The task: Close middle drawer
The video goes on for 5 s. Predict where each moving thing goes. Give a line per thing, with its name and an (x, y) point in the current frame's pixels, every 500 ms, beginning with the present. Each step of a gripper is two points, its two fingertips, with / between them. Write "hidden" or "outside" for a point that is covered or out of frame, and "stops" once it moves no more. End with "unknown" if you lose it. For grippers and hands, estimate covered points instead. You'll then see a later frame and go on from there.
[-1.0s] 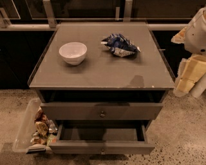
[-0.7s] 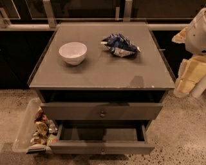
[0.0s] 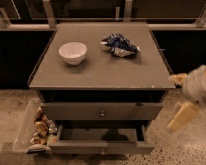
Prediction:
robot gripper: (169, 78)/(169, 130) (158, 110)/(155, 152) (149, 133)/(145, 164) (150, 136)/(146, 164) (151, 148)/(147, 164) (147, 156)/(144, 164) (141, 163)/(140, 164) (139, 158)/(140, 161) (138, 151)/(140, 154) (136, 148)/(137, 150) (135, 148)/(136, 150)

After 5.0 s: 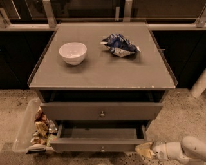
grey drawer with metal knob: (102, 137) (102, 135) (102, 134) (102, 132) (102, 132) (102, 132) (102, 132) (102, 131) stops
robot gripper: (135, 148)/(136, 150) (133, 144)/(134, 146) (130, 137)/(132, 140) (129, 133)/(130, 136) (129, 135)/(130, 138) (131, 140)/(132, 143) (130, 139)/(131, 141) (128, 135)/(130, 138) (127, 131)/(128, 134) (134, 137)/(135, 140) (138, 137)/(137, 144)

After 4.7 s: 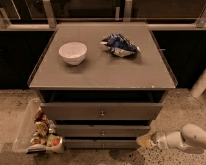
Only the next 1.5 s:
robot gripper: (136, 139)/(137, 142) (139, 136)/(137, 146) (142, 133)/(136, 149) (144, 131)/(136, 151)

